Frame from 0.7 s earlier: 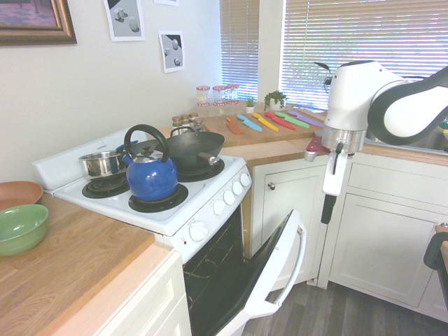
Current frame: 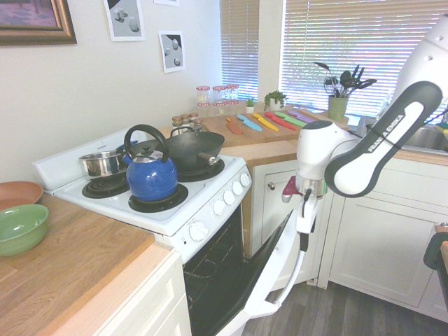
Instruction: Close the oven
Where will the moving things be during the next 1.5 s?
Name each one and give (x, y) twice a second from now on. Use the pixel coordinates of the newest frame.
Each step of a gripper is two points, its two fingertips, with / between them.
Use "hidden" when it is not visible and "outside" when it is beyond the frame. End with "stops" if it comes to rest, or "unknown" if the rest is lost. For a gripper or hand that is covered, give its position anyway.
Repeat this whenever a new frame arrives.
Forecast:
white oven door: (255, 282) (255, 282) (251, 284) (235, 286)
robot gripper: (303, 251)/(305, 249) (296, 273)/(298, 271) (285, 279)/(287, 277) (254, 277)/(255, 275)

